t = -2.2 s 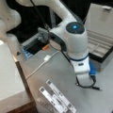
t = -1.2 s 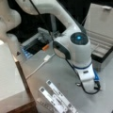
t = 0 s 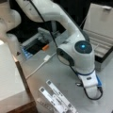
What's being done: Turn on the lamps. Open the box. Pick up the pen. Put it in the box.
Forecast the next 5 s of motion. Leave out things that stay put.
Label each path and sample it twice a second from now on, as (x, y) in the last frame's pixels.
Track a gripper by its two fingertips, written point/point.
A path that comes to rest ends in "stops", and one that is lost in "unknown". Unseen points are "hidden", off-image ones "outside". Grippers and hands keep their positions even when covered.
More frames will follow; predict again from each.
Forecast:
black and silver pen: (89, 87) (89, 87) (89, 88) (88, 87) (87, 82) (86, 75) (87, 66) (88, 56) (86, 51) (86, 45) (87, 42)
gripper: (89, 92)/(84, 79) (88, 91)/(84, 81) (88, 89)/(87, 86) (87, 88)/(86, 86) (85, 83)/(84, 81) (84, 76)/(84, 74) (85, 66)/(85, 64) (85, 56)/(86, 55) (83, 51)/(84, 50) (83, 46)/(84, 44) (84, 41)/(86, 40)

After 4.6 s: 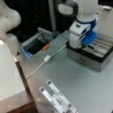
black and silver pen: (86, 44) (87, 42) (89, 39) (90, 38) (91, 41) (92, 42) (92, 43) stops
gripper: (83, 45)/(85, 43) (85, 40)/(86, 39) (87, 37)/(88, 36) (88, 39)/(89, 38) (89, 41)/(90, 40) (89, 42)/(90, 41) (90, 43)/(91, 42) (88, 46)/(93, 40) (86, 45)/(94, 37) (84, 42)/(92, 35) (78, 43)/(87, 35)

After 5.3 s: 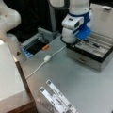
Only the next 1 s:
gripper: (74, 45)/(83, 37) (67, 53)/(77, 44) (64, 56)/(75, 47)

